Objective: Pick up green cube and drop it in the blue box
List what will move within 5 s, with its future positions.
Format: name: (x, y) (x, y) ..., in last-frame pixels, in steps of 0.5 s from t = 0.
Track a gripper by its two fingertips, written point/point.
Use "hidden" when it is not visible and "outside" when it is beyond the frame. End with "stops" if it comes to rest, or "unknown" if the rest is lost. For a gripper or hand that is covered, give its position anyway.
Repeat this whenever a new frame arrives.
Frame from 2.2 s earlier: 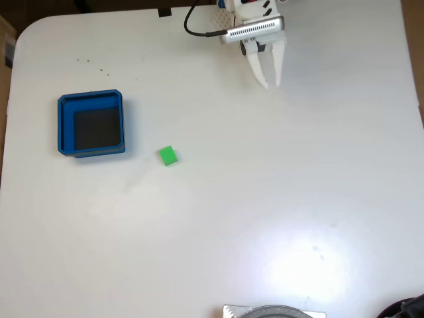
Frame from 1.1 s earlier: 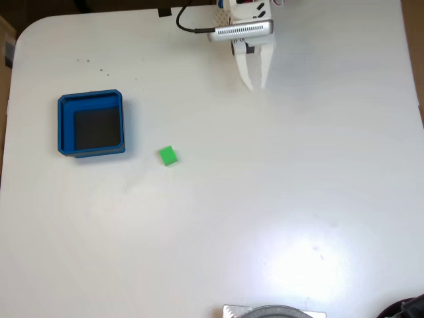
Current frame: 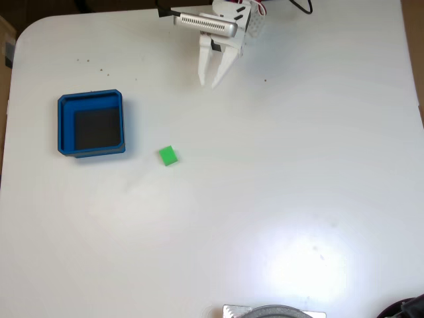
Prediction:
gripper: (209, 87)/(209, 87) (193, 83)/(193, 83) (192, 85)/(192, 85) (193, 89)/(193, 88) (194, 106)/(193, 106) (190, 127)/(190, 127) (188, 135)/(188, 135) (171, 149)/(170, 148) (164, 150)/(164, 149) (164, 150)/(164, 149) (167, 152)/(167, 151)

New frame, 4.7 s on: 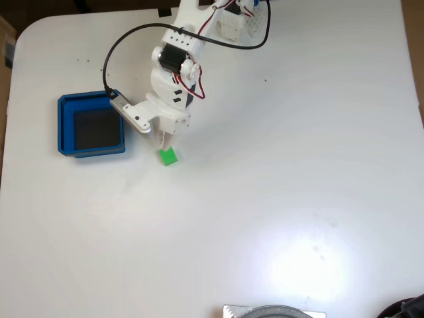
gripper: (164, 150)/(164, 150) (167, 152)/(167, 151) (168, 152)/(167, 152) (168, 153)/(163, 150) (168, 153)/(157, 145) (169, 154)/(160, 145) (172, 163)/(162, 155) (174, 165)/(164, 156) (174, 165)/(164, 156) (173, 168)/(163, 159) (173, 168)/(165, 162)

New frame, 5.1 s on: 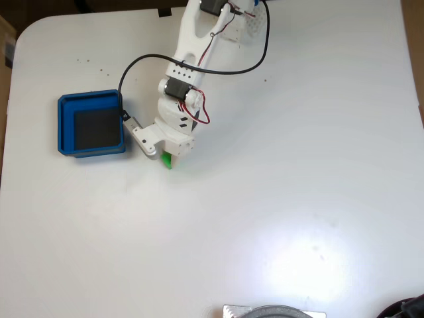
green cube: (170, 159) (170, 160) (160, 156) (132, 136) (104, 117) (91, 104) (89, 102) (83, 110) (80, 111) (80, 110) (82, 115)
gripper: (173, 168)/(167, 163) (172, 167)/(168, 164) (163, 165)/(159, 161) (138, 149)/(134, 146) (104, 126)/(100, 122) (86, 109)/(83, 105) (87, 110)/(84, 105) (79, 120)/(76, 116) (78, 117)/(75, 113) stops

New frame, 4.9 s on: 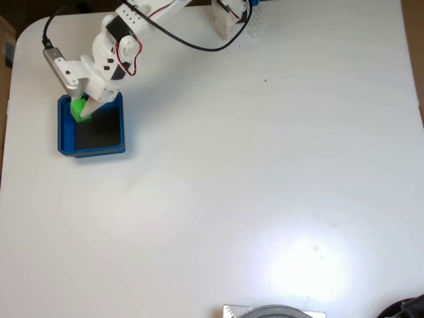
green cube: (81, 111) (88, 131) (91, 138) stops
gripper: (78, 117)/(74, 113) (78, 118)/(72, 110) (73, 109)/(67, 101) (96, 84)/(90, 77) (122, 62)/(116, 56) (143, 50)/(140, 47) (152, 56)/(151, 55) (164, 69)/(163, 68) (207, 91)/(206, 91) (248, 96)/(248, 96) (264, 94)/(263, 94)

